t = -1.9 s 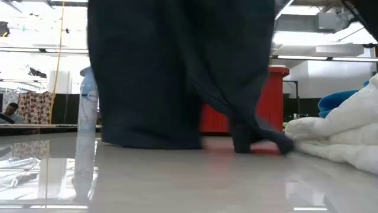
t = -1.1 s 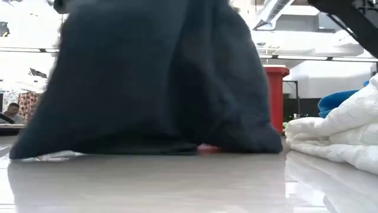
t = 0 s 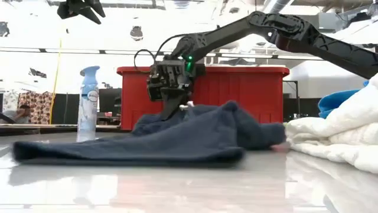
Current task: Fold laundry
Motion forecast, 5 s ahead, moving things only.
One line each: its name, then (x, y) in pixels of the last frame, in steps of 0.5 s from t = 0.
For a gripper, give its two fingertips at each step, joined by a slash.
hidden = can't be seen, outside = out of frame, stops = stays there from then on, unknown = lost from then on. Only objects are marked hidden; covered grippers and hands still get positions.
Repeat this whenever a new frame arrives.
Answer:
robot's left gripper: (102, 23)/(105, 18) (111, 31)/(114, 26) (139, 30)/(141, 24) (153, 43)/(155, 37) (156, 54)/(158, 49) (160, 21)/(160, 13) (146, 43)/(148, 36) (149, 102)/(156, 95) (147, 113)/(155, 104) (142, 124)/(151, 113) (142, 124)/(151, 115)
robot's right gripper: (164, 119)/(164, 121) (161, 110)/(166, 120) (175, 82)/(178, 92) (213, 91)/(216, 93) (223, 93)/(228, 93) (223, 46)/(228, 49) (249, 55)/(255, 59) (227, 96)/(236, 102) (210, 119)/(222, 126) (208, 129)/(221, 135) (213, 135)/(217, 137)

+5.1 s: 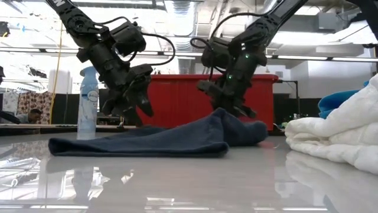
dark blue towel: (175, 138) (181, 133) (185, 129) (190, 127) (193, 128) (193, 128) (193, 124) (192, 122) (189, 123) (186, 125) (187, 125)
robot's left gripper: (142, 124)/(151, 115) (141, 124)/(151, 117) (145, 132)/(154, 126) (155, 142)/(161, 137) (157, 119)/(160, 116) (174, 112)/(174, 112) (181, 118)/(181, 118) (183, 121)/(183, 121) (182, 118)/(182, 118) (159, 122)/(159, 122) (139, 137)/(139, 137)
robot's right gripper: (211, 133)/(213, 134) (199, 115)/(201, 116) (193, 103)/(195, 104) (192, 102)/(194, 104) (198, 105)/(200, 106) (197, 104)/(199, 105) (196, 103)/(199, 104) (192, 95)/(195, 96) (186, 95)/(189, 97) (177, 104)/(180, 105) (179, 104)/(181, 105)

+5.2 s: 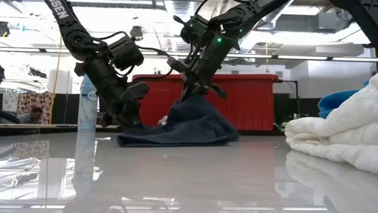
dark blue towel: (187, 125) (187, 126) (187, 130) (180, 130) stops
robot's left gripper: (142, 136)/(142, 136) (149, 133)/(149, 133) (148, 133)/(148, 133) (140, 129)/(140, 129) (127, 104)/(127, 104) (126, 100)/(126, 100) (150, 88)/(150, 88) (144, 85)/(144, 85) (158, 77)/(158, 76) (166, 103)/(165, 91) (160, 112)/(161, 95)
robot's right gripper: (179, 103)/(181, 105) (176, 101)/(178, 102) (166, 110)/(169, 111) (153, 102)/(158, 108) (148, 94)/(156, 104) (154, 73)/(160, 87) (181, 54)/(188, 65) (196, 80)/(201, 89) (253, 84)/(254, 93) (277, 70)/(278, 81) (280, 80)/(281, 90)

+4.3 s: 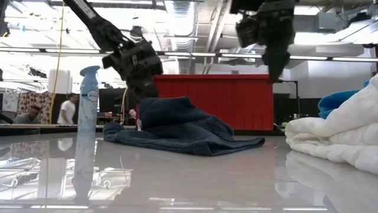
dark blue towel: (177, 130) (177, 130) (178, 130) (167, 127) (154, 123) (148, 124) (148, 124) (148, 125) (148, 125) (150, 125) (159, 124)
robot's left gripper: (160, 98)/(159, 91) (165, 110)/(165, 94) (161, 113)/(161, 97) (160, 100)/(160, 99) (143, 83)/(143, 83) (139, 89)/(138, 89) (139, 90)/(139, 90) (139, 92)/(139, 92) (141, 92)/(141, 92) (141, 93)/(141, 92) (144, 99)/(144, 99)
robot's right gripper: (269, 73)/(271, 83) (283, 78)/(283, 87) (271, 78)/(273, 89) (251, 77)/(255, 85) (223, 85)/(227, 90) (207, 116)/(207, 115) (204, 128)/(202, 124) (203, 127)/(201, 123) (199, 124)/(197, 121) (201, 140)/(200, 138) (208, 118)/(208, 118)

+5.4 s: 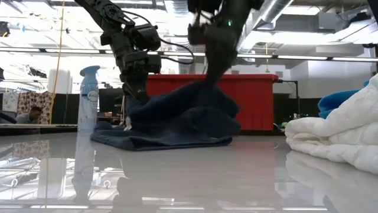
dark blue towel: (172, 120) (170, 118) (165, 121) (157, 126) (152, 130) (152, 131) (153, 131) (152, 129) (148, 126) (146, 129) (145, 131)
robot's left gripper: (147, 103)/(147, 103) (147, 103)/(147, 103) (146, 104)/(146, 104) (147, 103)/(147, 103) (148, 103)/(148, 103) (147, 104)/(147, 104) (147, 103)/(147, 103) (147, 99)/(147, 99) (135, 91)/(134, 90) (114, 112)/(112, 112) (106, 112)/(100, 110)
robot's right gripper: (206, 89)/(206, 89) (180, 77)/(180, 77) (147, 92)/(148, 94) (134, 88)/(135, 96) (131, 96)/(133, 105) (142, 114)/(143, 119) (149, 125)/(149, 126) (171, 147)/(172, 148) stops

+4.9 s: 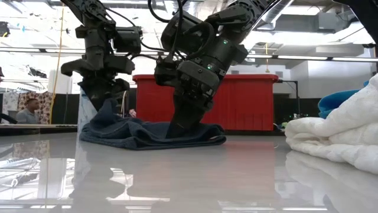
dark blue towel: (145, 131) (144, 132) (144, 132) (144, 132) (145, 133) (146, 133) (149, 133) (153, 133) (157, 134) (157, 134) (161, 135)
robot's left gripper: (107, 112)/(102, 111) (98, 115)/(87, 113) (120, 84)/(117, 79) (111, 105)/(111, 105) (108, 115)/(108, 115) (133, 104)/(133, 104) (125, 138)/(125, 138) (122, 141)/(122, 141) (132, 108)/(132, 108) (116, 112)/(116, 112) (108, 127)/(108, 127)
robot's right gripper: (173, 149)/(173, 149) (173, 149)/(173, 150) (173, 150)/(173, 150) (175, 150)/(175, 151) (176, 151)/(176, 151) (180, 152)/(180, 153) (185, 155)/(185, 155) (196, 160)/(196, 160) (192, 158)/(192, 158) stops

